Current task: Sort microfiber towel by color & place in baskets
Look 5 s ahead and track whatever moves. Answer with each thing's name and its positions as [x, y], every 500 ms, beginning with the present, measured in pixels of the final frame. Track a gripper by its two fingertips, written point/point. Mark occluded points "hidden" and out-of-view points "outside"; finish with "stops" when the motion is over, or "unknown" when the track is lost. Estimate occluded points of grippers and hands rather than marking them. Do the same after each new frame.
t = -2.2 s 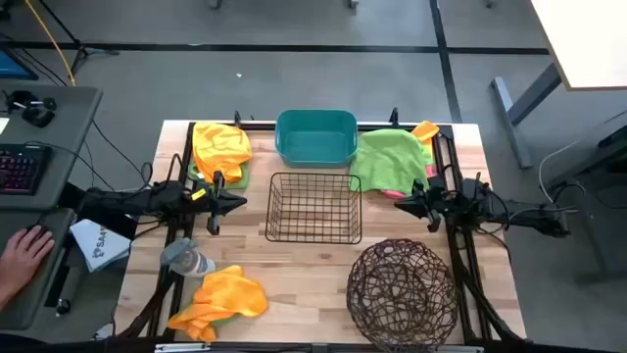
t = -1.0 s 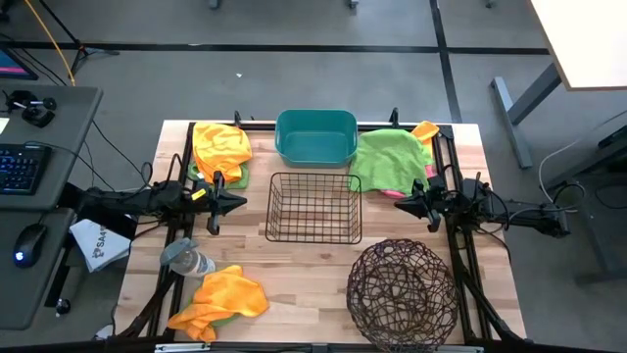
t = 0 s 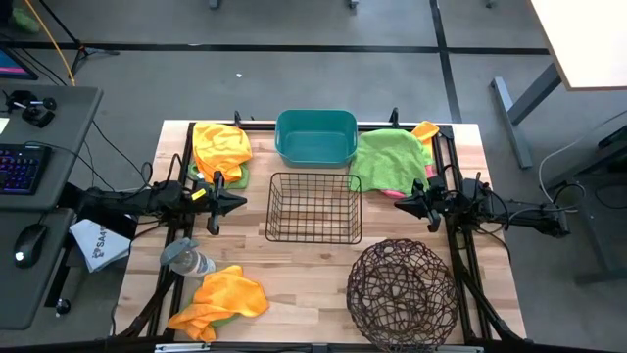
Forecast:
robot's right gripper: [395, 205]/[395, 205] [395, 205]/[395, 205] [395, 205]/[395, 205] [395, 205]/[395, 205] [395, 205]/[395, 205] [395, 205]/[395, 205] [395, 205]/[395, 205] [395, 205]/[395, 205] [395, 205]/[395, 205] [416, 155]/[416, 155] [405, 159]/[407, 158]

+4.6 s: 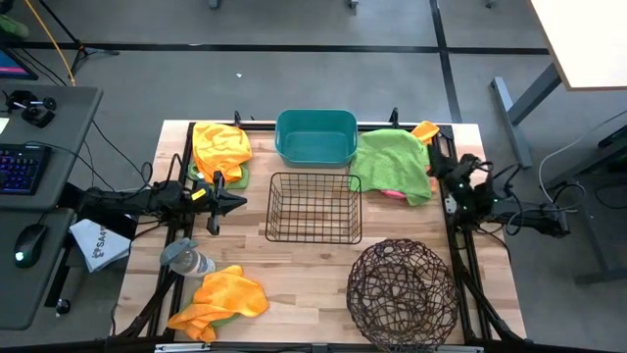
green towel: [390, 164] [390, 164] [390, 164] [390, 164] [389, 159] [380, 114] [333, 124] [331, 137] [327, 145] [315, 138] [315, 139]
robot's right gripper: [428, 144]/[428, 145] [404, 165]/[409, 163] [405, 163]/[420, 163] [408, 163]/[423, 164] [406, 149]/[406, 149] [394, 89]/[394, 89] [334, 107]/[334, 107] [326, 127]/[327, 127] [306, 143]/[312, 138] [324, 130]/[339, 128] [337, 123]/[350, 117]

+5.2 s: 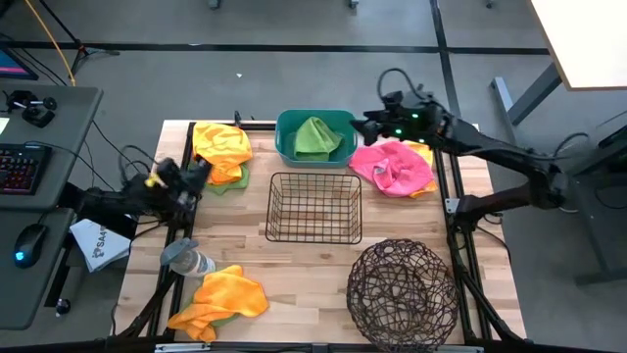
green towel: [219, 172] [219, 172] [219, 172] [219, 172] [219, 172] [219, 172] [226, 179] [244, 183] [238, 144] [328, 103] [326, 117]
orange towel: [220, 151] [220, 151] [220, 151] [220, 151] [220, 151] [220, 151] [225, 161] [231, 177] [222, 182] stops
robot's left gripper: [213, 166]/[213, 166] [258, 164]/[258, 165] [242, 184]/[249, 191] [241, 181]/[248, 188] [241, 185]/[246, 190] [240, 183]/[244, 189] [243, 189]/[243, 189] [228, 151]/[228, 151] [242, 103]/[242, 103] [299, 66]/[299, 66] [316, 86]/[316, 86]
robot's right gripper: [351, 121]/[364, 114] [360, 120]/[373, 113] [362, 127]/[376, 120] [362, 127]/[376, 121] [362, 127]/[376, 121] [362, 127]/[377, 121] [361, 131]/[375, 125] [361, 132]/[375, 125] [361, 132]/[374, 124] [377, 118]/[388, 111] [381, 117]/[391, 110]

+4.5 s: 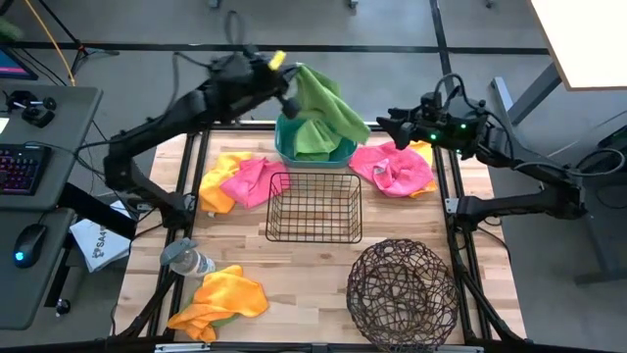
green towel: [328, 103] [326, 117] [323, 131] [320, 136] [321, 140] stops
green towel: [217, 307] [217, 307] [217, 307] [217, 307] [217, 307] [217, 307] [217, 307] [217, 307] [218, 306] [219, 304] [224, 293]
orange towel: [219, 302] [219, 302] [219, 302] [219, 302] [219, 302] [219, 302] [219, 302] [219, 302] [221, 300] [222, 296] [223, 284]
robot's left gripper: [299, 66]/[299, 66] [316, 86]/[316, 86] [328, 128]/[328, 128] [303, 119]/[304, 120] [297, 114]/[305, 125] [305, 190]/[306, 206] [266, 292]/[265, 313] [226, 343]/outside [218, 309]/[219, 327] [218, 306]/[221, 318] [226, 296]/[226, 296]
robot's right gripper: [377, 118]/[388, 111] [381, 117]/[391, 110] [381, 117]/[391, 110] [380, 117]/[391, 111] [379, 117]/[390, 111] [379, 121]/[389, 115] [375, 141]/[378, 130] [374, 159]/[373, 148] [372, 166]/[373, 152] [373, 175]/[372, 159] [373, 175]/[372, 160]

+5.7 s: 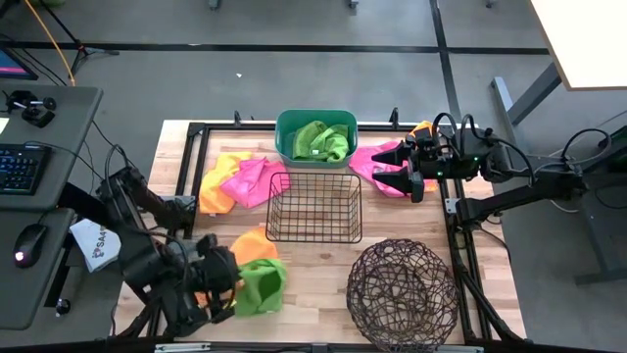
green towel: [257, 287] [293, 211] [292, 121] [324, 127] [314, 117] [312, 120] [317, 132] [323, 143] [321, 143] stops
robot's left gripper: [246, 272]/[246, 272] [289, 163]/[289, 163] [297, 91]/[297, 91] [314, 86]/[314, 86] [295, 75]/[295, 75] [309, 82]/[309, 82] [334, 150]/[334, 150] [313, 114]/[313, 114] [300, 138]/[301, 139] [298, 116]/[307, 125] [301, 121]/[310, 129]
robot's right gripper: [373, 175]/[372, 159] [376, 168]/[373, 151] [383, 161]/[380, 142] [385, 136]/[389, 122] [388, 136]/[392, 120] [399, 132]/[403, 116] [398, 133]/[402, 116] [398, 131]/[403, 115] [398, 126]/[405, 111] [398, 126]/[412, 122] [408, 132]/[426, 138]

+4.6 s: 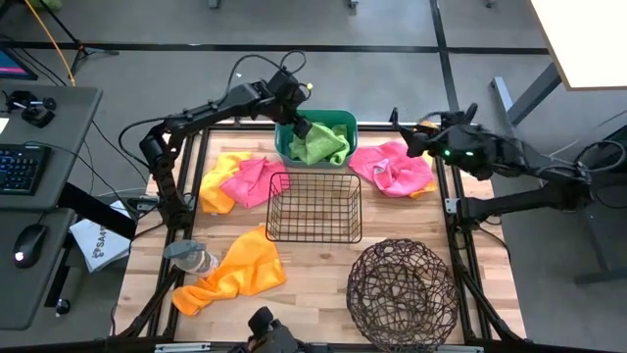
pink towel: [392, 169] [392, 169] [392, 169] [392, 169] [396, 144] [352, 172] [321, 186] [320, 200] [320, 221] stops
robot's left gripper: [298, 117]/[308, 126] [297, 122]/[306, 131] [270, 124]/[279, 134] [271, 122]/[281, 131] [276, 107]/[284, 118] [275, 95]/[283, 106] [275, 95]/[283, 107] [275, 94]/[283, 107] [275, 95]/[283, 107] [273, 101]/[283, 114] [234, 178]/[245, 189]
robot's right gripper: [401, 128]/[416, 127] [409, 133]/[426, 141] [400, 152]/[417, 157] [406, 163]/[411, 163] [409, 133]/[410, 133] [362, 151]/[362, 151] [325, 168]/[325, 168] [321, 209]/[321, 209] [327, 219]/[328, 214] [329, 194]/[335, 174] [349, 172]/[359, 153]

